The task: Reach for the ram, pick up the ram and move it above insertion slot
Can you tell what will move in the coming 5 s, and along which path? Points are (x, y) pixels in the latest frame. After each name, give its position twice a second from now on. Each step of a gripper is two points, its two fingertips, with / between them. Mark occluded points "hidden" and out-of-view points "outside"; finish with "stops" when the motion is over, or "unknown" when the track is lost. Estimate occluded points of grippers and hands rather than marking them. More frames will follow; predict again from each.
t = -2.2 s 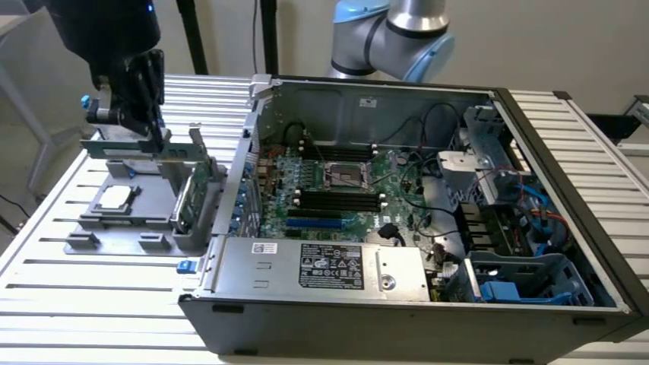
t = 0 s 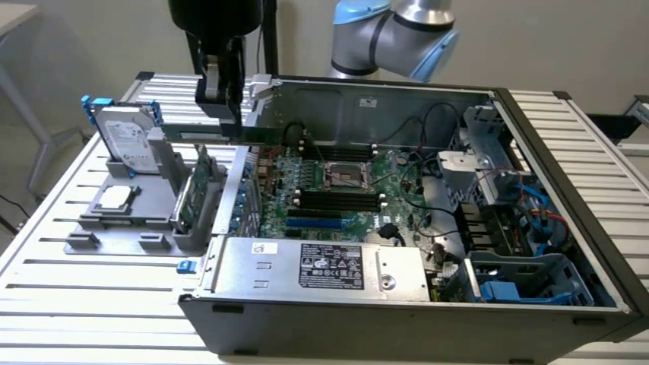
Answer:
green RAM stick: (221, 134) (241, 133) (262, 133) (281, 135) (297, 133) (309, 130) (318, 126) (327, 122) (333, 120) (336, 119) (340, 119)
gripper: (237, 133)/(236, 135) (257, 133)/(257, 134) (277, 133)/(277, 135) (296, 134)/(296, 136) (313, 134)/(313, 135) (323, 130)/(323, 131) (331, 126)/(332, 127) (340, 122)/(340, 124) (346, 118)/(346, 119) (349, 118)/(349, 119) (351, 119)/(351, 120)

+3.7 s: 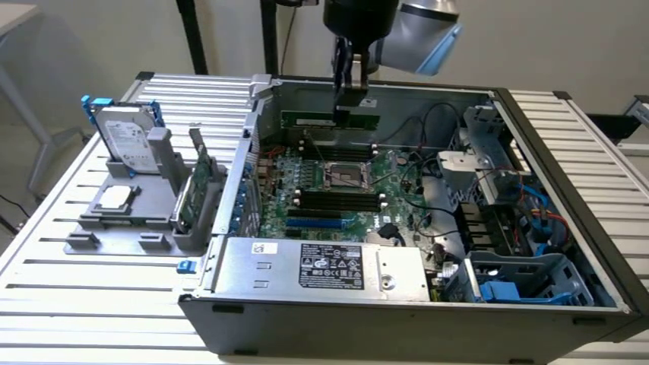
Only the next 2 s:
green RAM stick: (331, 121) (334, 120) (338, 119) (341, 119) (344, 119)

